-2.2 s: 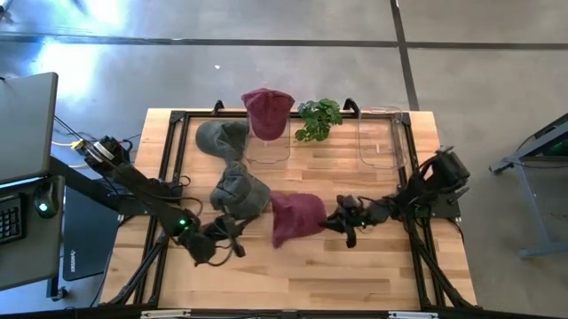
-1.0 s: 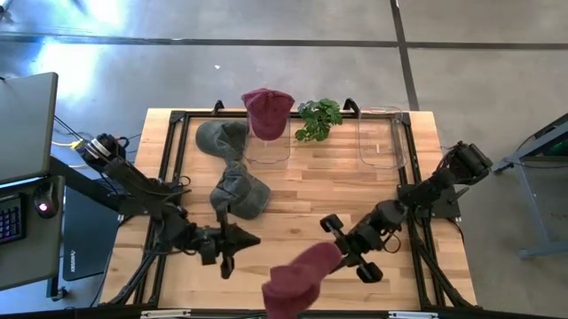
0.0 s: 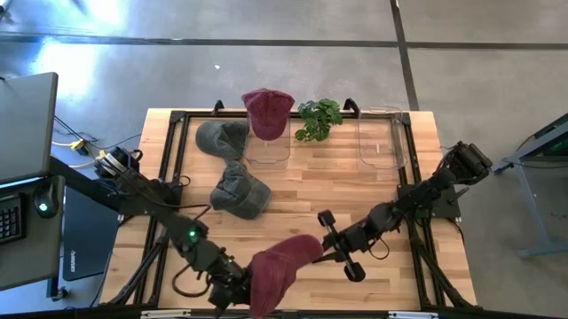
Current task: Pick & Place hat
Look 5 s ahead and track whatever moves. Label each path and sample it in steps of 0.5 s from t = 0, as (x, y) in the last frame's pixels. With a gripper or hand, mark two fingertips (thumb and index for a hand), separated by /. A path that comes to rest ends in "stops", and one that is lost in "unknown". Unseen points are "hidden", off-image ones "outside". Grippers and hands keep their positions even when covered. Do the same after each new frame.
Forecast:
maroon cap: (281, 271) (279, 270) (278, 272) (278, 272) (277, 269) (276, 266) (270, 247) (273, 224) (277, 213) (277, 217) (276, 219)
robot's left gripper: (267, 314)/(267, 314) (266, 285)/(266, 285) (255, 313)/(255, 313) (263, 295)/(263, 295) (261, 262)/(261, 262) (258, 293)/(258, 293) (252, 243)/(252, 243) (224, 216)/(224, 216) (243, 228)/(242, 238) (237, 211)/(234, 230) (254, 232)/(249, 252)
robot's right gripper: (311, 260)/(311, 260) (310, 262)/(310, 261) (310, 263)/(310, 262) (310, 264)/(310, 263) (310, 261)/(309, 261) (310, 263)/(309, 262) (305, 251)/(305, 251) (303, 230)/(303, 229) (308, 228)/(308, 228) (308, 232)/(308, 232) (309, 233)/(309, 233)

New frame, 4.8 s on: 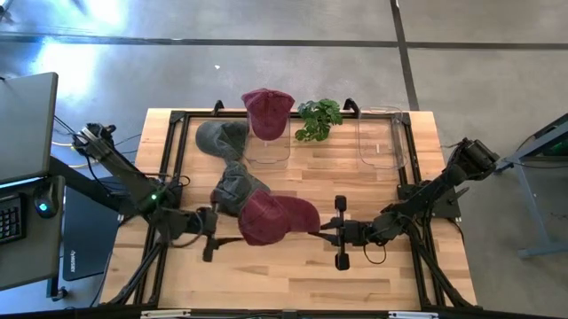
maroon cap: (276, 218) (275, 221) (274, 228) (247, 202) (260, 129) (264, 122) (271, 119) stops
hand on the left: outside outside outside outside outside outside outside (270, 316)/(265, 303) (272, 309)/(269, 296) (270, 305)/(267, 289) (237, 311)/(233, 294)
robot's left gripper: (246, 219)/(244, 239) (265, 235)/(261, 255) (258, 255)/(258, 256) (258, 195)/(258, 195) (261, 133)/(261, 133) (265, 119)/(265, 119) (268, 120)/(268, 120) (274, 113)/(274, 113) (275, 108)/(274, 110) (278, 100)/(274, 108) (261, 90)/(261, 100)
robot's right gripper: (309, 232)/(309, 231) (309, 234)/(309, 233) (308, 237)/(308, 236) (307, 226)/(308, 218) (307, 218)/(310, 206) (309, 213)/(312, 202) (308, 216)/(311, 205) (309, 222)/(310, 210) (309, 223)/(310, 211) stops

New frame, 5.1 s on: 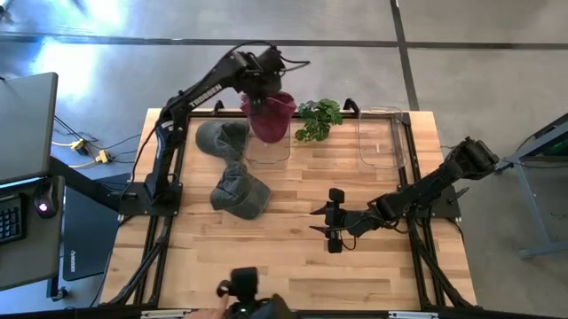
gray cap: (240, 191) (240, 191) (240, 191) (240, 191) (240, 191) (238, 191) (238, 194) (256, 215) (268, 227) (259, 230) (261, 219)
robot's left gripper: (258, 89)/(259, 98) (250, 105)/(251, 105) (231, 163)/(231, 163) (241, 203)/(241, 203) (228, 227)/(228, 227) (220, 237)/(220, 237) (220, 237)/(220, 237) (217, 212)/(217, 212) (218, 202)/(218, 202) (248, 214)/(248, 214) (261, 209)/(261, 209)
robot's right gripper: (309, 226)/(310, 215) (309, 230)/(310, 218) (305, 236)/(305, 224) (291, 244)/(291, 231) (272, 231)/(268, 222) (268, 206)/(262, 200) (249, 200)/(247, 195) (267, 221)/(267, 221) (294, 230)/(295, 230) (288, 227)/(289, 226) (293, 215)/(293, 215)

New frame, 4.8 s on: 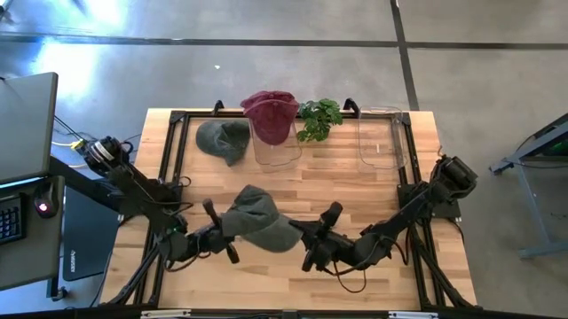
gray cap: (260, 220) (263, 218) (263, 222) (260, 227) (258, 232) (263, 230) (279, 205) (272, 206) (271, 229) (273, 237) (273, 237)
robot's left gripper: (252, 215)/(252, 215) (272, 199)/(272, 199) (272, 236)/(272, 236) (259, 221)/(259, 221) (256, 208)/(256, 208) (262, 207)/(262, 207) (246, 191)/(246, 191) (223, 171)/(223, 171) (224, 193)/(224, 193) (225, 212)/(228, 219) (241, 212)/(246, 222)
robot's right gripper: (290, 223)/(290, 222) (292, 217)/(292, 216) (289, 227)/(289, 226) (289, 230)/(290, 230) (287, 240)/(287, 239) (289, 237)/(289, 236) (308, 208)/(308, 208) (289, 217)/(288, 216) (289, 254)/(286, 241) (299, 263)/(296, 247) (301, 267)/(297, 251)

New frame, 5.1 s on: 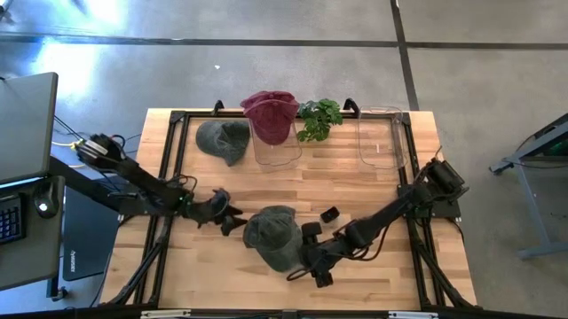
gray cap: (273, 237) (291, 246) (295, 248) (299, 250) (308, 264) (313, 269) (305, 231) (345, 172) (369, 138) (375, 119) (370, 119)
robot's left gripper: (243, 213)/(247, 222) (268, 227)/(268, 236) (270, 229)/(269, 238) (265, 230)/(264, 240) (255, 222)/(257, 233) (255, 222)/(256, 232) (246, 210)/(250, 223) (249, 207)/(251, 221) (251, 205)/(253, 219) (247, 195)/(251, 209) (245, 192)/(249, 205)
robot's right gripper: (301, 269)/(298, 253) (305, 275)/(301, 258) (294, 233)/(291, 220) (286, 232)/(281, 221) (295, 251)/(287, 243) (295, 258)/(295, 258) (296, 217)/(296, 217) (347, 156)/(347, 156) (376, 117)/(376, 116) (367, 106)/(367, 105) (358, 125)/(358, 125)

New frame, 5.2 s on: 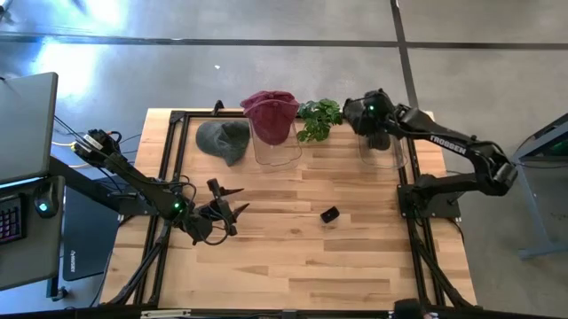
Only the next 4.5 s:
hand on the right: outside outside outside outside outside outside (412, 315)/(419, 300) (418, 315)/(426, 302) (424, 316)/(432, 304) outside
robot's left gripper: (244, 190)/(249, 203) (245, 190)/(250, 203) (247, 189)/(252, 203) (250, 191)/(254, 205) (249, 191)/(253, 205) (248, 191)/(252, 205) (248, 191)/(252, 204) (248, 190)/(252, 203) (248, 190)/(253, 203) (234, 177)/(240, 190)
robot's right gripper: (363, 121)/(363, 118) (362, 124)/(367, 115) (338, 130)/(348, 115) (350, 128)/(353, 124) (378, 121)/(378, 120) (373, 108)/(372, 107) (364, 105)/(363, 101) (371, 105)/(368, 98) (372, 98)/(375, 85) (326, 133)/(330, 124)

